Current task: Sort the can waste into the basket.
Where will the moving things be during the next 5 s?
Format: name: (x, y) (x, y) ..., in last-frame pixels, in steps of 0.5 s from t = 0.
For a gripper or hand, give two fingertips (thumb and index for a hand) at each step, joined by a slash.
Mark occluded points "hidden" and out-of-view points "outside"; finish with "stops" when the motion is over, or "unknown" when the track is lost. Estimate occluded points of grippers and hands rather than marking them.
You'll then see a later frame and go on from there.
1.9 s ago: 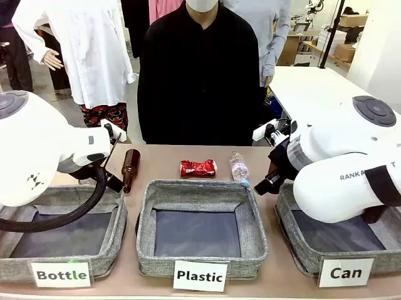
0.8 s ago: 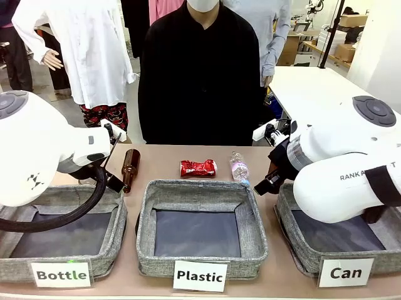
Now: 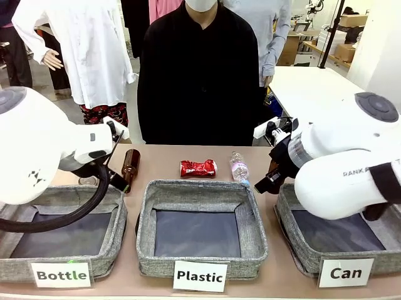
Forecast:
brown glass bottle: (130, 169) (130, 169) (130, 169) (130, 169) (130, 169) (130, 169) (131, 169) (128, 162) (105, 196) (90, 227) (93, 225)
hand on the left: outside outside outside outside outside (147, 129)/(137, 133) (144, 152)/(131, 153) (138, 157)/(123, 160) (118, 185)/(98, 195) (109, 204)/(88, 215) (128, 148)/(117, 152)
robot's left gripper: (124, 188)/(103, 174) (107, 159)/(83, 155) outside outside outside outside outside outside outside outside outside
robot's right gripper: (278, 174)/(257, 189) (318, 164)/(290, 167) outside outside outside outside (362, 149)/(340, 139) (341, 154)/(318, 147) (285, 126)/(254, 124) (232, 130)/(202, 133) (204, 143)/(176, 139)

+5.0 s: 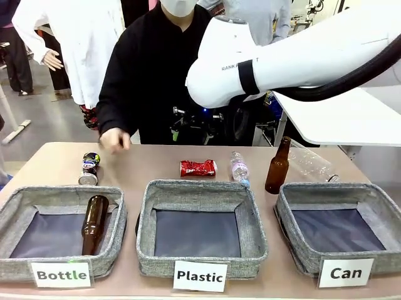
large clear plastic bottle: (310, 163) (310, 163) (310, 163) (310, 163) (310, 163) (310, 163) (297, 151) (237, 117) (206, 138) (195, 183) (198, 231)
hand on the left: (128, 148)/(117, 152) outside outside outside outside outside outside (185, 124)/(183, 133) (179, 134)/(169, 148) (177, 176)/(164, 188) (180, 216)/(167, 222)
hand on the right: outside outside outside outside (221, 129)/(226, 134) (282, 146)/(296, 151) (288, 142)/(304, 146) (240, 106)/(244, 123) (216, 110)/(215, 119) (207, 112)/(205, 118) (209, 113)/(207, 119)
robot's right gripper: (204, 143)/(176, 139) (204, 144)/(177, 139) (203, 144)/(176, 139) (203, 147)/(177, 148) (200, 152)/(189, 165) (199, 151)/(189, 165) (171, 143)/(174, 161) (177, 162)/(184, 181) (230, 143)/(252, 151) (399, 104)/outside outside

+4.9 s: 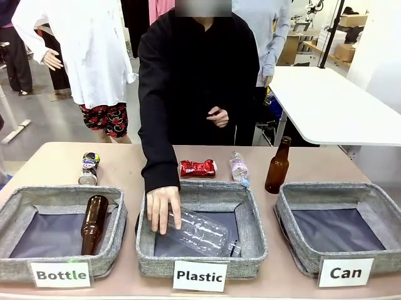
small water bottle with blue cap: (239, 169) (239, 169) (239, 169) (239, 169) (239, 169) (239, 169) (239, 164) (238, 153) (230, 181) (224, 210) (234, 215)
hand on the left: (179, 227)/(163, 233) (188, 171)/(183, 176) (197, 115)/(202, 118) (199, 105)/(206, 108) (202, 106)/(208, 110) (208, 108)/(213, 113) (211, 111)/(217, 117) (210, 112)/(212, 118) (206, 112)/(210, 119) (202, 112)/(208, 119) (200, 112)/(207, 118)
hand on the right: (209, 113)/(207, 119) outside outside outside outside outside (231, 146)/(240, 147) (227, 147)/(240, 144) (220, 171)/(234, 173) (214, 192)/(230, 200) (217, 158)/(226, 162)
robot's right gripper: outside (392, 91)/outside (293, 97)/(280, 104) (226, 105)/(211, 122) (202, 128)/(196, 145) (201, 130)/(195, 145) (196, 137)/(194, 148) (206, 130)/(208, 140) (288, 118)/(295, 118) (398, 109)/outside outside

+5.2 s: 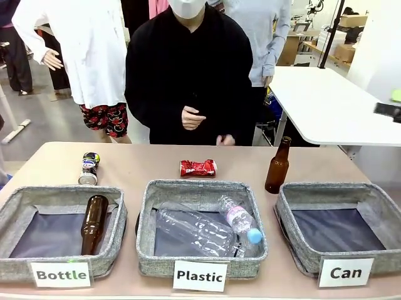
brown glass bottle: (278, 167) (278, 167) (278, 167) (278, 167) (278, 167) (265, 157) (235, 133) (197, 123) (127, 163) (66, 220) (60, 230)
hand on the left: (199, 111)/(206, 118) (191, 110)/(198, 116) (192, 109)/(200, 114) (194, 110)/(201, 116) (201, 110)/(206, 116) (202, 112)/(205, 119) (204, 119)/(200, 128) (188, 120)/(183, 136) (133, 152)/(118, 167) (83, 206)/(54, 216) (94, 203)/(69, 216)
hand on the right: (218, 143)/(224, 145) outside outside outside (249, 140)/(261, 147) (254, 153)/(274, 162) (224, 130)/(235, 142) (202, 119)/(204, 128) (193, 112)/(189, 118) (190, 106)/(185, 111) (189, 106)/(184, 111)
robot's right gripper: (376, 108)/(395, 93) (307, 97)/(298, 96) (245, 113)/(227, 127) (215, 119)/(205, 137) (214, 119)/(203, 138) (209, 110)/(205, 127) (281, 132)/(279, 145) (327, 151)/(315, 149) (310, 146)/(294, 137) (249, 121)/(231, 130) (207, 129)/(201, 145)

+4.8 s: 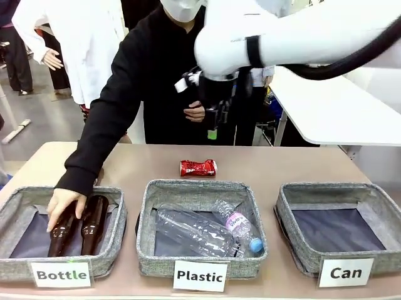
brown glass bottle: (63, 230) (57, 229) (52, 228) (46, 227) stops
crushed red can: (198, 169) (198, 169) (198, 169) (198, 169) (198, 169) (198, 169) (198, 169) (198, 168) (198, 166) (198, 163) (198, 152)
hand on the left: (79, 217)/(49, 231) (117, 182)/(98, 193) (154, 147)/(147, 156) (192, 112)/(197, 118) (196, 120)/(201, 126) outside outside outside outside outside outside
robot's left gripper: outside outside outside (5, 210)/(7, 243) outside/(2, 243) stops
robot's right gripper: (225, 123)/(214, 138) (198, 135)/(197, 150) (201, 137)/(203, 150) (203, 144)/(204, 157) (204, 148)/(205, 162) (205, 154)/(206, 167) (203, 164)/(204, 176) (202, 170)/(203, 178) (203, 173)/(203, 178) (203, 177)/(203, 179) (202, 168)/(202, 168)

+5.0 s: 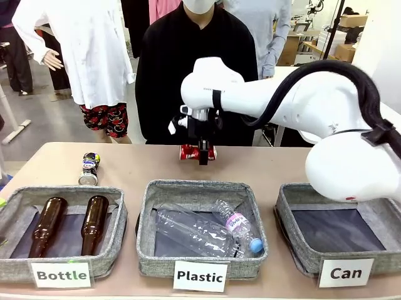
crushed red can: (198, 152) (211, 115) (289, 130) (306, 149) (322, 167) (334, 182) (342, 186) (339, 232) (341, 236) stops
robot's right gripper: (202, 168)/(202, 168) (214, 134)/(214, 134) (294, 151)/(294, 151) (345, 195)/(345, 195) (335, 192)/(335, 192) (346, 202)/(346, 202) (346, 196)/(364, 206) (345, 196)/(361, 207) (327, 186)/(340, 193) (294, 144)/(304, 131) (288, 140)/(299, 125)

